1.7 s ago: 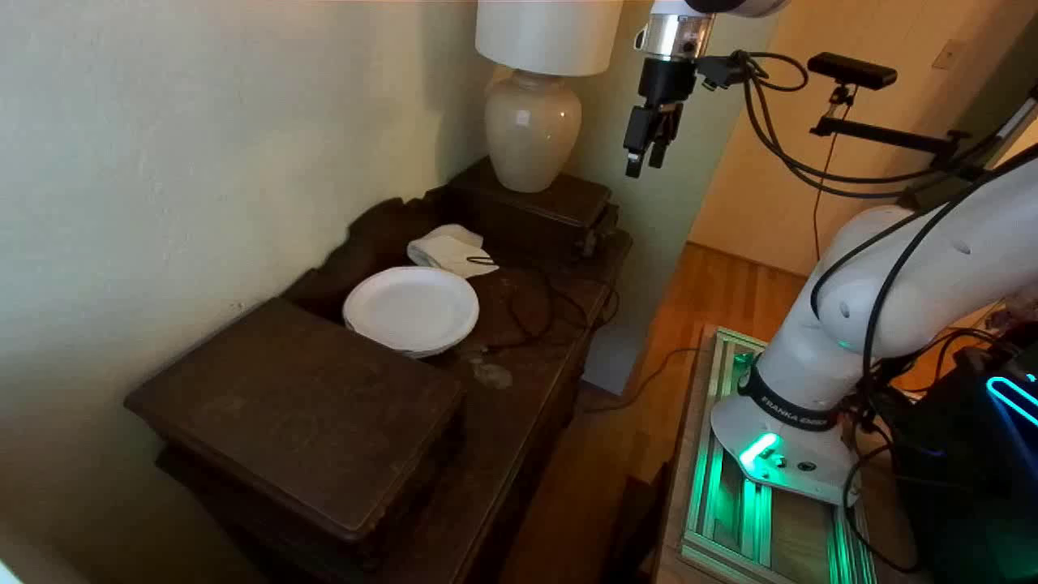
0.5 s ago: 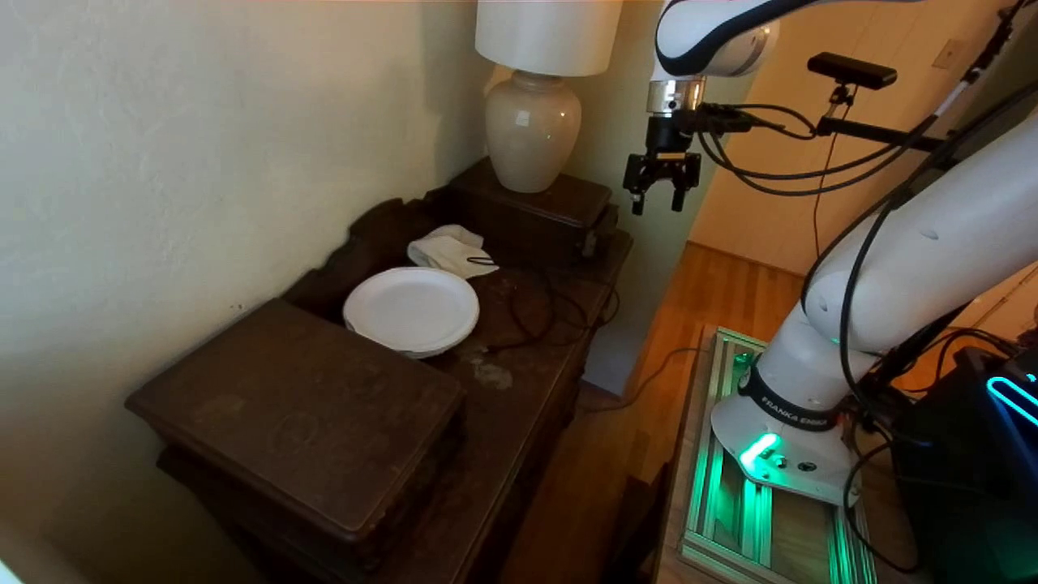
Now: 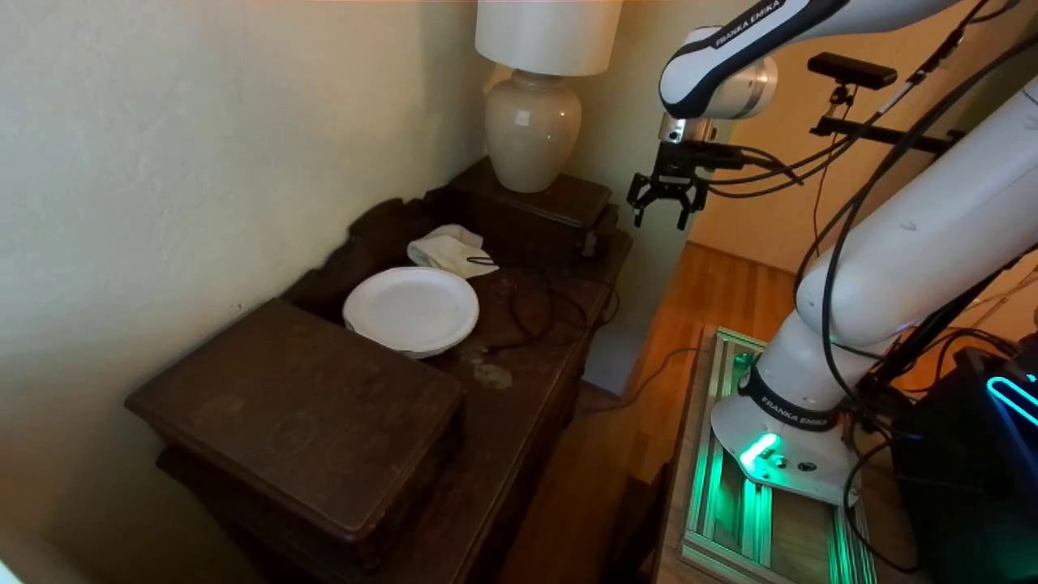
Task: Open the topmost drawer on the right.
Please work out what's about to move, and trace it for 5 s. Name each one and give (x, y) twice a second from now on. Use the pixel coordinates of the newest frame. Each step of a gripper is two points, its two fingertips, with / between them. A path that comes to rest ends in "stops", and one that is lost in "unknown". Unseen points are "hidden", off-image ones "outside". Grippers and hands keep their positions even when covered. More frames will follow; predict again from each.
small wooden drawer: (560, 219) (560, 219) (560, 219) (560, 219) (560, 219) (560, 219) (564, 221) (569, 222) (574, 224) (584, 227) (595, 230)
gripper: (680, 228)/(640, 226) (680, 235)/(640, 231) (675, 233)/(637, 225) (656, 228)/(623, 218) (639, 223)/(608, 211) (635, 228)/(605, 215) (634, 231)/(604, 217) (637, 237)/(605, 224) (644, 251)/(611, 241) (663, 254)/(627, 248) (672, 255)/(636, 251)

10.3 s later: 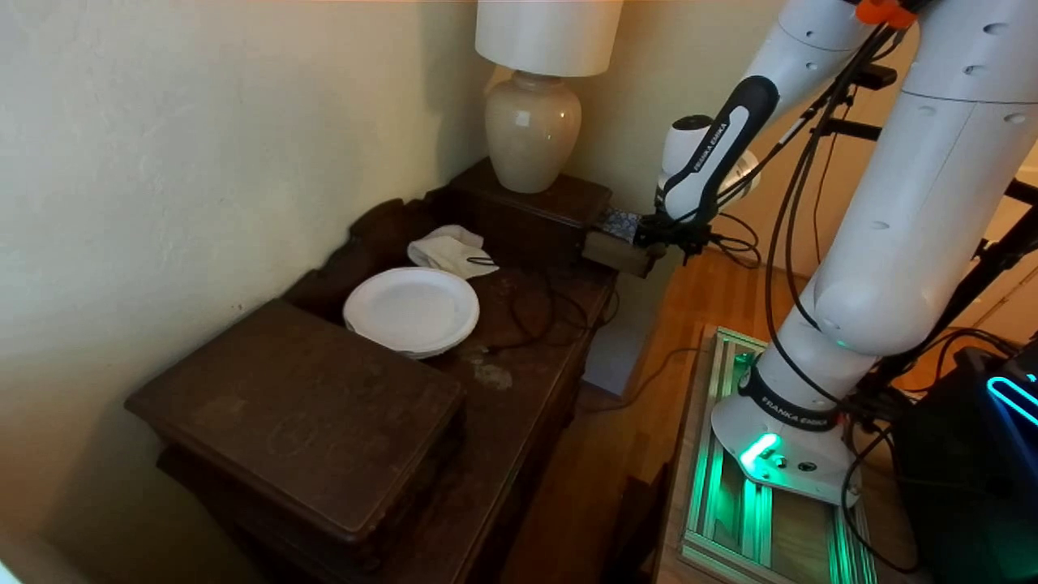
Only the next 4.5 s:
gripper: (683, 262)/(646, 257) (684, 264)/(648, 256) (683, 265)/(647, 257) (684, 267)/(648, 256) (681, 268)/(648, 252) (677, 254)/(647, 235) (689, 246)/(656, 230) (732, 191)/(694, 183) (713, 133)/(673, 135) (685, 115)/(650, 123)

